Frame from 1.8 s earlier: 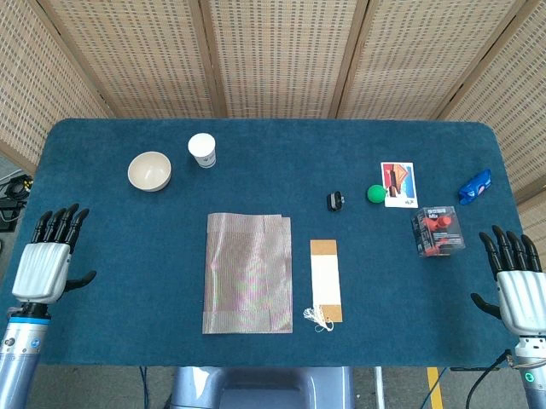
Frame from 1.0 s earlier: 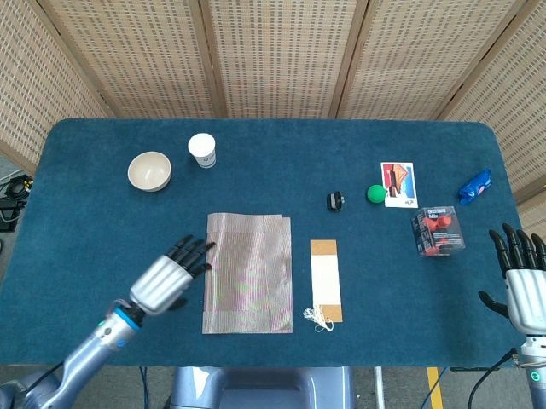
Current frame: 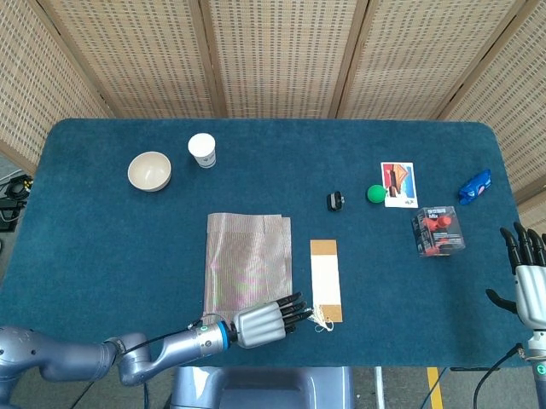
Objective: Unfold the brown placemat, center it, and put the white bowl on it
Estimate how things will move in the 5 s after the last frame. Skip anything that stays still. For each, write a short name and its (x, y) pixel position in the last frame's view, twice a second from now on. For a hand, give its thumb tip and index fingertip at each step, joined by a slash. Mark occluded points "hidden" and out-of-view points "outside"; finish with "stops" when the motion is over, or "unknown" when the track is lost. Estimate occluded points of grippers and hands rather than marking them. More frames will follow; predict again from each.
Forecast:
brown placemat: (248, 273) (248, 273) (247, 273) (246, 274) (246, 274) (247, 273) (243, 272) (220, 269) (198, 269) stops
left robot hand: (283, 335)/(294, 329) (289, 334)/(299, 331) (288, 334)/(299, 332) (289, 335)/(299, 333) (289, 335)/(299, 333) (282, 325)/(292, 321) (232, 299)/(241, 290) (144, 285)/(150, 272) (89, 315)/(95, 263) (85, 301)/(78, 238) (93, 287)/(86, 221)
right robot hand: (486, 291)/(501, 228) (488, 291)/(502, 229) (488, 291)/(502, 229) (489, 291)/(503, 229) (488, 291)/(504, 228) (486, 291)/(501, 229) (478, 294)/(490, 232) (465, 299)/(473, 236) (455, 302)/(460, 240) (449, 305)/(449, 243) (391, 311)/(361, 261)

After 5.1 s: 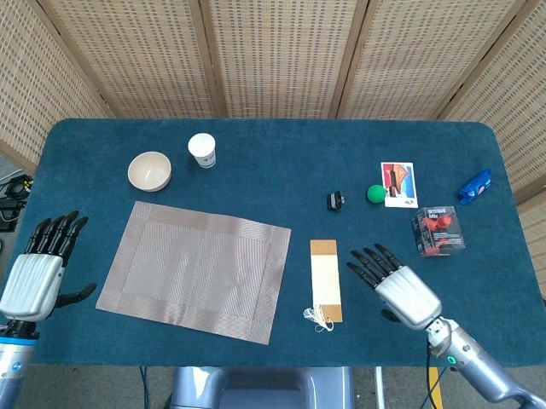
right robot hand: (382, 312)/(348, 264) (309, 341)/(269, 317) (271, 345)/(237, 331) (265, 344)/(232, 333) (265, 343)/(232, 330) (264, 338)/(231, 323) (261, 333)/(231, 317) (260, 330)/(240, 320) (260, 329)/(247, 321) stops

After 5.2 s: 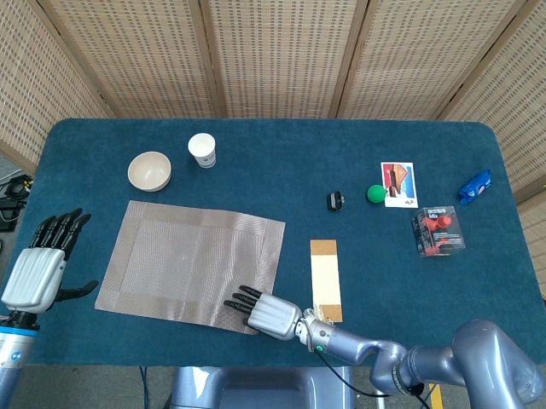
brown placemat: (193, 266) (193, 264) (207, 268) (216, 272) (224, 272) (243, 273) (264, 277) (268, 283) stops
small black clip: (335, 201) (335, 201) (335, 201) (335, 201) (335, 201) (335, 201) (339, 203) (347, 213) (351, 222) stops
left robot hand: (97, 282)/(90, 215) (100, 284)/(94, 216) (103, 288)/(99, 221) (103, 286)/(100, 220) (105, 287)/(102, 221) (106, 288)/(103, 222) (108, 289)/(106, 223) (109, 290)/(109, 224) (109, 290)/(109, 224) (109, 289)/(109, 223) (107, 277)/(107, 213)
right robot hand: (256, 330)/(244, 322) (263, 323)/(253, 314) (286, 320)/(275, 310) (298, 320)/(288, 309) (313, 308)/(303, 297) (338, 297)/(330, 285) (359, 304)/(351, 291) (352, 328)/(341, 316) (343, 339)/(323, 322) (360, 334)/(324, 302) (406, 308)/(377, 261)

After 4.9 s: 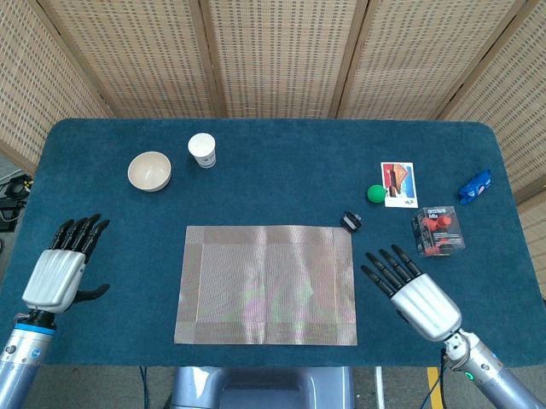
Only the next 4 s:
white bowl: (149, 171) (149, 171) (149, 171) (151, 172) (156, 172) (164, 182) (192, 211) (242, 264) (259, 290)
left robot hand: (108, 285)/(108, 221) (103, 245)/(104, 184) (121, 217)/(126, 165) (142, 207)/(146, 176) (148, 200)/(150, 188) (152, 206)/(155, 197) (173, 233)/(176, 227) (219, 277)/(223, 275) (230, 299)/(257, 279)
right robot hand: (398, 312)/(362, 268) (440, 291)/(438, 236) (438, 292)/(437, 235) (441, 289)/(442, 232) (442, 287)/(443, 231) (439, 289)/(439, 234) (434, 292)/(434, 239) (437, 291)/(438, 237) (441, 289)/(444, 235)

